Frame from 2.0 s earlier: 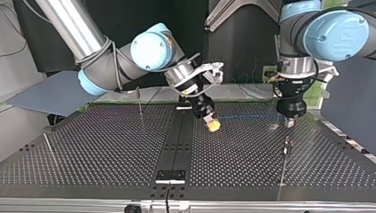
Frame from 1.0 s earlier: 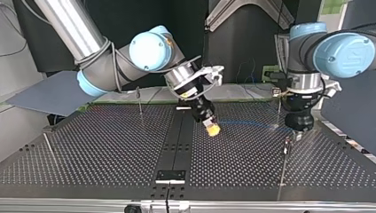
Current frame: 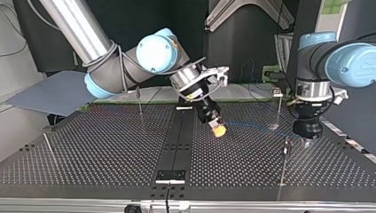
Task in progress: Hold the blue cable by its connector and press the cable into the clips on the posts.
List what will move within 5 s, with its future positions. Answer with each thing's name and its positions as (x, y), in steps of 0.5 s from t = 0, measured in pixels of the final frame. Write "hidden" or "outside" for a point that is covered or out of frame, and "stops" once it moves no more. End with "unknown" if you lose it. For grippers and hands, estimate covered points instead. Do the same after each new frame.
blue cable with connector: (267, 110) (268, 113) (267, 115) (267, 117) (266, 119) (265, 121) (263, 123) (262, 122) (259, 120) (256, 119) (255, 118)
robot's left gripper: (307, 146) (312, 153) (309, 156) (309, 160) (305, 161) (307, 165) (309, 163) (310, 154) (301, 137) (295, 122) (294, 123)
robot's right gripper: (220, 127) (216, 130) (214, 132) (207, 136) (200, 139) (190, 145) (189, 146) (189, 146) (189, 146) (190, 145) (186, 145)

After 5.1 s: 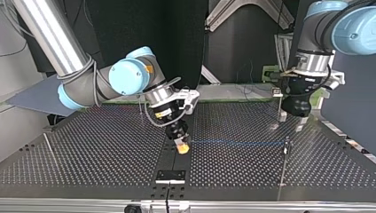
robot's left gripper: (292, 124) (292, 124) (295, 127) (291, 129) (291, 130) (288, 129) (280, 127) (270, 123) (276, 131) (263, 140) (256, 149)
robot's right gripper: (185, 144) (185, 144) (184, 144) (182, 145) stops

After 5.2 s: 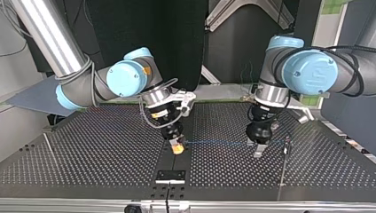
blue cable with connector: (254, 119) (254, 119) (253, 118) (252, 116) (250, 115) (247, 113) (245, 110) (242, 107) (240, 105) (237, 104) (234, 102)
robot's left gripper: (254, 150) (257, 149) (258, 147) (257, 145) (242, 130) (226, 119) (212, 105) (203, 96) (200, 93) (200, 88) (196, 83)
robot's right gripper: (180, 145) (180, 145) (181, 144) (180, 141) (176, 127) (176, 116) (169, 107) (168, 91) (164, 75) (156, 65) (152, 69)

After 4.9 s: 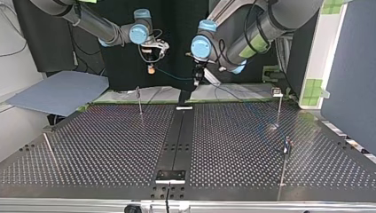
blue cable with connector: (234, 102) (232, 101) (229, 102) (225, 102) (222, 102) (220, 103) (217, 103) (215, 104) stops
robot's left gripper: (196, 84) (191, 81) (180, 80) (179, 79) (172, 81) (164, 78) (156, 81) (153, 84) (150, 87) (150, 89) (153, 93)
robot's right gripper: (153, 69) (147, 65) (139, 66) (130, 69) (124, 73) (119, 75) (113, 77) (111, 82) (108, 84) (109, 86) (110, 88)

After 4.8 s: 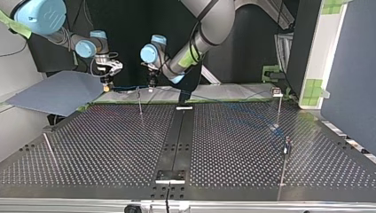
robot's left gripper: (151, 91) (155, 97) (155, 98) (158, 96) (163, 94) (158, 105) (160, 105) (159, 104) (161, 108) (159, 105) (157, 97)
robot's right gripper: (109, 88) (110, 90) (109, 92) (109, 94) (107, 97) (103, 98) (99, 98) (101, 95) (96, 98) (98, 100) (99, 100)

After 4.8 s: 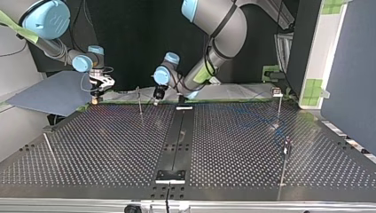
blue cable with connector: (212, 110) (214, 107) (214, 106) (215, 106) (215, 106) (216, 106) (216, 106) (216, 106) (217, 106) stops
robot's left gripper: (157, 101) (152, 92) (144, 88) (147, 80) (142, 81) (143, 81) (143, 79) (144, 76) (146, 79) (152, 76) (156, 72)
robot's right gripper: (99, 100) (101, 100) (103, 99) (104, 99) (105, 99) (105, 99) (106, 99) (106, 99) (108, 99) (110, 99) (115, 100)

